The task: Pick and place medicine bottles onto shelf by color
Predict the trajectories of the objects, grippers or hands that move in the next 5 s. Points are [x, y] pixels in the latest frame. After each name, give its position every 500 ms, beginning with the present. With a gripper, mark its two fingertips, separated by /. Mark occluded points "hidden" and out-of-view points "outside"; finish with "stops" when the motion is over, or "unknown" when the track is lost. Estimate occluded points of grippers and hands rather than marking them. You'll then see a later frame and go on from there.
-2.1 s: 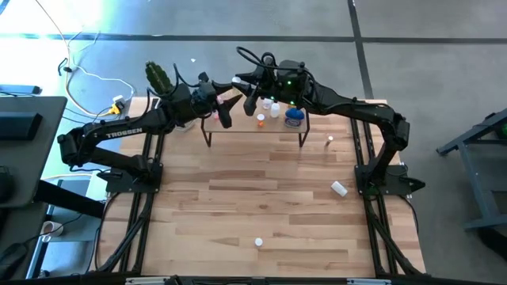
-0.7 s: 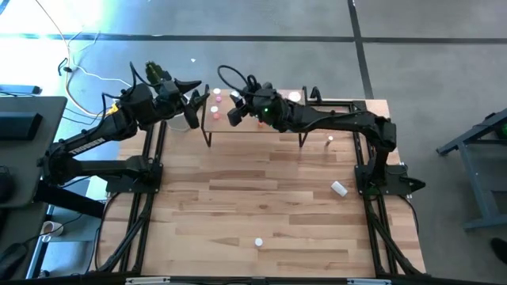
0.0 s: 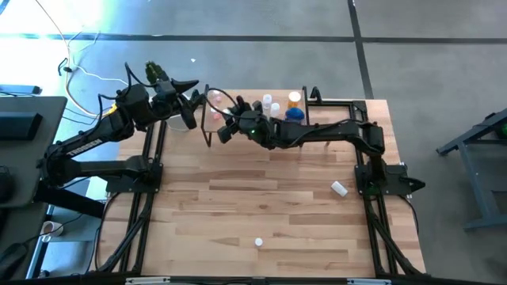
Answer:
yellow vial with white cap: [227, 117] [219, 124] [220, 121] [221, 120] [221, 120] [221, 120] hidden hidden [222, 120] stops
robot's right gripper: [223, 113]/[228, 110] [213, 122]/[217, 118] [215, 119]/[219, 115] [217, 118]/[221, 114] [217, 118]/[221, 114] [216, 118]/[222, 111] [213, 111]/[219, 104] [223, 94]/[229, 85] [251, 94]/[255, 85] [286, 87]/[292, 77] [317, 84]/[324, 75]

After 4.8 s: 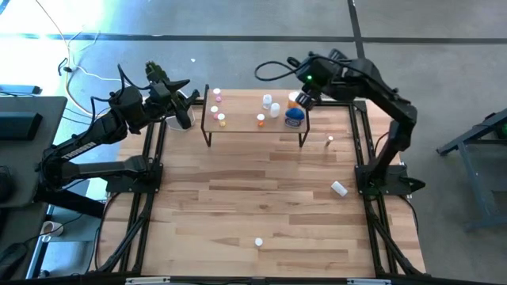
robot's right gripper: [308, 82]/[315, 73] [325, 88]/[334, 82] [341, 100]/[350, 98] [340, 115]/[348, 113] [337, 123]/[344, 120] [334, 127]/[341, 127] [330, 131]/[338, 131] [330, 130]/[338, 133] [328, 135]/[336, 138] stops

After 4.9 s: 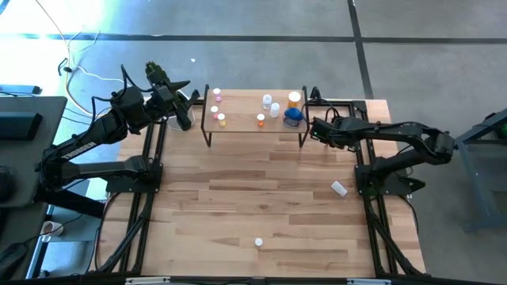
brown vial with white cap: [329, 141] [329, 142] [329, 145] [321, 148] [311, 149] [289, 147] [276, 145] [263, 150] [254, 153] stops
robot's left gripper: [191, 82]/[199, 94] [191, 82]/[199, 94] [191, 82]/[199, 94] [194, 86]/[201, 99] [197, 96]/[203, 109] [208, 119]/[210, 132] [225, 138]/[226, 151] [242, 144]/[245, 158] [250, 150]/[252, 163] [250, 153]/[252, 159] [250, 155]/[251, 159]
robot's right gripper: [328, 139]/[334, 141] [330, 139]/[332, 140] [330, 142]/[333, 143] [327, 145]/[330, 146] [315, 146]/[318, 147] [294, 144]/[296, 145] [283, 143]/[285, 142] [269, 149]/[270, 148] [258, 151]/[260, 151] stops

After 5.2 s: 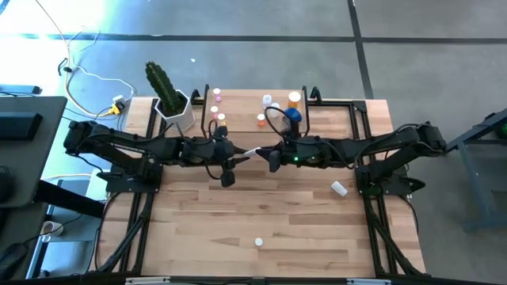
brown vial with white cap: [251, 153] [244, 148] [239, 133] [234, 114] [235, 101] [241, 93] [241, 88] [242, 86] [244, 87] stops
robot's left gripper: [249, 155]/[250, 159] [244, 149]/[244, 153] [238, 136]/[238, 139] [232, 117]/[232, 120] [235, 105]/[234, 108] [242, 96]/[242, 100] [243, 90]/[242, 93] [245, 91]/[245, 95] [245, 91]/[245, 95] [248, 94]/[248, 98] [250, 95]/[250, 99]
robot's right gripper: [257, 149]/[259, 148] [252, 135]/[253, 132] [254, 113]/[255, 108] [259, 80]/[263, 73] [265, 65]/[267, 59] [259, 68]/[258, 60] [253, 82]/[251, 75] [247, 91]/[245, 83] [241, 93]/[240, 84] [241, 91]/[240, 86] [241, 93]/[241, 89]

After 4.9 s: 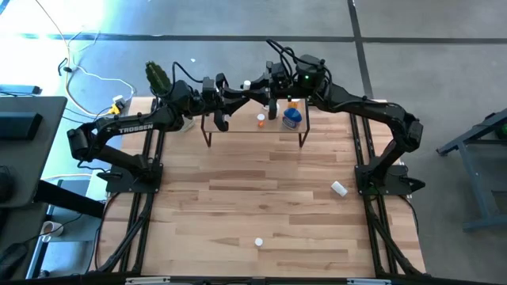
brown vial with white cap: [246, 89] [246, 90] [250, 90] [249, 104] [246, 118] [246, 120] [245, 122] [244, 122] [244, 122] [241, 120] [236, 107]
robot's left gripper: [250, 95]/[250, 99] [251, 97]/[252, 105] [243, 98]/[245, 108] [226, 87]/[229, 97] [229, 93]/[231, 100] [239, 111]/[242, 116] [244, 118]/[245, 123] [244, 120]/[245, 123] [245, 121]/[245, 123] [243, 119]/[244, 121] [236, 106]/[237, 109]
robot's right gripper: [241, 93]/[241, 89] [242, 92]/[242, 89] [246, 92]/[246, 89] [244, 105]/[244, 102] [243, 120]/[243, 117] [240, 126]/[241, 124] [241, 128]/[242, 125] [241, 128]/[242, 126] [241, 128]/[242, 125] [241, 124]/[243, 118] [245, 116]/[247, 110]

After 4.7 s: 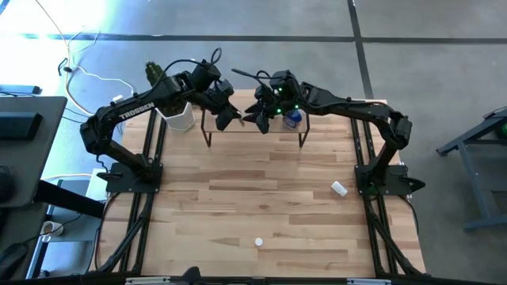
brown vial with white cap: [240, 119] [234, 100] [227, 81] [228, 84] [231, 93] [233, 102] stops
robot's left gripper: [239, 114]/[240, 117] [233, 99]/[234, 102] [224, 76]/[226, 79] [225, 79]/[226, 82] [235, 96]/[236, 100] [234, 101]/[235, 104] [234, 101]/[235, 104] [234, 100]/[235, 104] [234, 98]/[235, 104] [232, 95]/[234, 103] [229, 91]/[231, 98]
robot's right gripper: [243, 120]/[245, 113] [246, 113]/[248, 107] [247, 106]/[249, 100] [248, 103]/[250, 97] [247, 102]/[250, 96] [247, 102]/[250, 96] [247, 102]/[250, 96] [247, 102]/[250, 96] [247, 102]/[250, 96] [247, 102]/[250, 96] [252, 94]/[255, 89]

